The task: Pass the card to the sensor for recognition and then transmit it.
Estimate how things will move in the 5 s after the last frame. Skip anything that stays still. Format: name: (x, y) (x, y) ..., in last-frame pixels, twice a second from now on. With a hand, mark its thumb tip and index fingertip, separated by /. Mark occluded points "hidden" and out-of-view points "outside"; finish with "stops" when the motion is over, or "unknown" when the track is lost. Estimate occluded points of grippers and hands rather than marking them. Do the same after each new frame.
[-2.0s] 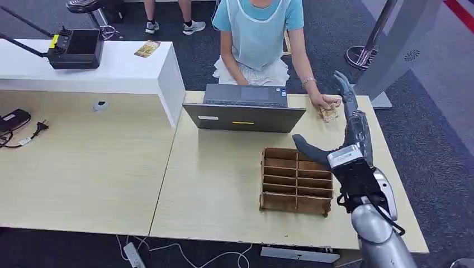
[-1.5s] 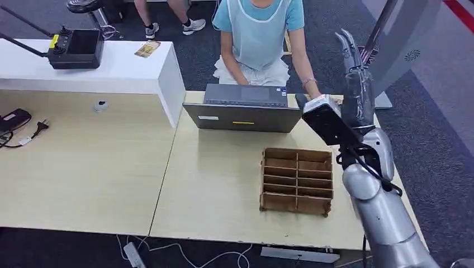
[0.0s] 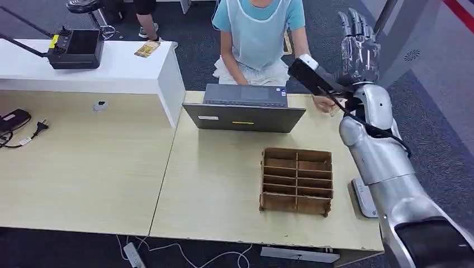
yellow printed card: (332, 109) (336, 86) (341, 66) (346, 59) (351, 53) (352, 50) (351, 47) (350, 44) (376, 53) (402, 79) (423, 105)
right robot hand: (311, 68)/(341, 13) (316, 67)/(349, 16) (321, 65)/(355, 21) (330, 65)/(355, 30) (346, 56)/(349, 44) (350, 53)/(356, 43) (352, 48)/(363, 40) (355, 43)/(370, 34) (384, 52)/(399, 44) (412, 79)/(426, 70) (431, 104)/(446, 96)
human hand on the left: (326, 110)/(335, 106) (330, 85)/(340, 82) (334, 62)/(346, 61) (338, 57)/(350, 56) (341, 52)/(351, 47) (340, 50)/(346, 41) (325, 67)/(330, 62) (301, 98)/(307, 101) stops

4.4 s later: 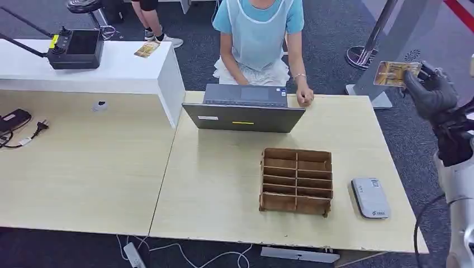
yellow printed card: (397, 74) (421, 98) (428, 133) (416, 150) (407, 166) (400, 175) (395, 179) (390, 184) (386, 191) (385, 194) (385, 195)
right robot hand: (407, 74)/(421, 66) (430, 97)/(445, 89) (436, 132)/(451, 124) (424, 150)/(436, 142) (414, 166)/(425, 158) (406, 174)/(418, 167) (401, 177)/(413, 171) (397, 183)/(407, 176) (391, 190)/(401, 183) (390, 192)/(400, 185) (390, 193)/(400, 186)

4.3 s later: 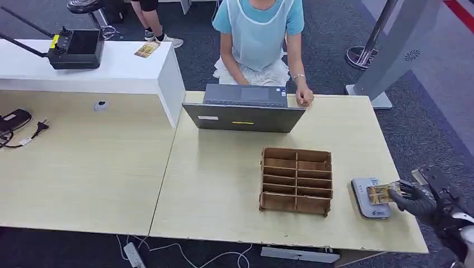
yellow printed card: (384, 193) (385, 194) (385, 196) (386, 197) (386, 193) (390, 181) (389, 154) (387, 127) (380, 100) (377, 74) (373, 56)
right robot hand: (390, 192)/(400, 184) (390, 193)/(400, 186) (390, 194)/(400, 187) (390, 195)/(400, 189) (391, 192)/(401, 184) (396, 180)/(407, 173) (396, 152)/(406, 144) (394, 124)/(404, 116) (387, 97)/(399, 88) (385, 72)/(397, 60) (381, 53)/(393, 40)

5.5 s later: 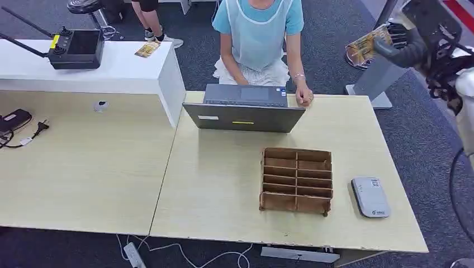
yellow printed card: (369, 45) (348, 33) (326, 20) (317, 20) (318, 23) (319, 25) (321, 28) (320, 73) (314, 99) stops
right robot hand: (376, 41)/(388, 28) (352, 34)/(358, 19) (328, 27)/(329, 11) (316, 26)/(319, 9) (318, 26)/(329, 7) (322, 26)/(341, 4) (326, 27)/(354, 1) (341, 54)/(360, 36) (358, 107)/(377, 74) (361, 160)/(391, 108) (358, 187)/(399, 136)
human hand on the left: (301, 101)/(307, 104) (310, 79)/(312, 86) (319, 58)/(317, 68) (315, 37)/(317, 44) (317, 33)/(319, 39) (321, 33)/(323, 38) (324, 33)/(327, 37) (324, 74)/(326, 78) (316, 97)/(323, 102) (310, 98)/(317, 104) (310, 99)/(316, 106)

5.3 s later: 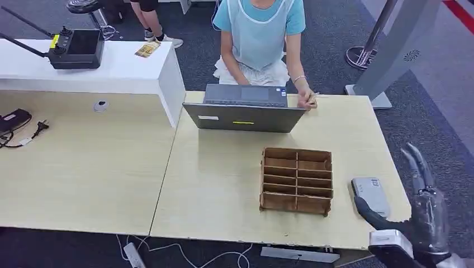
right robot hand: (357, 199)/(404, 150) (349, 204)/(365, 155) (341, 204)/(345, 156) (335, 206)/(336, 161) (329, 210)/(330, 168) (325, 215)/(322, 172) (323, 213)/(320, 172) (320, 210)/(318, 173) (318, 208)/(315, 179) (318, 207)/(315, 182) (318, 201)/(316, 187)

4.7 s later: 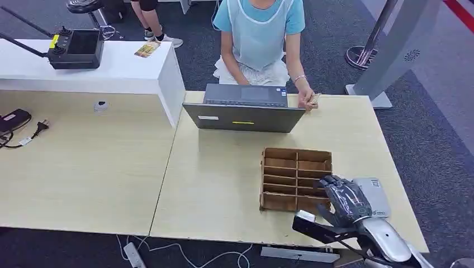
yellow printed card: hidden (317, 196) (315, 192) (312, 191) (309, 188) (308, 182) (309, 174) (309, 139) (304, 103) (299, 72) (295, 41)
right robot hand: (318, 206)/(315, 184) (318, 198)/(316, 190) (315, 194)/(314, 186) (315, 193)/(314, 186) (315, 193)/(314, 186) (316, 188)/(315, 180) (318, 180)/(317, 172) (318, 147)/(317, 140) (313, 110)/(312, 102) (307, 78)/(306, 69) (301, 45)/(301, 35)

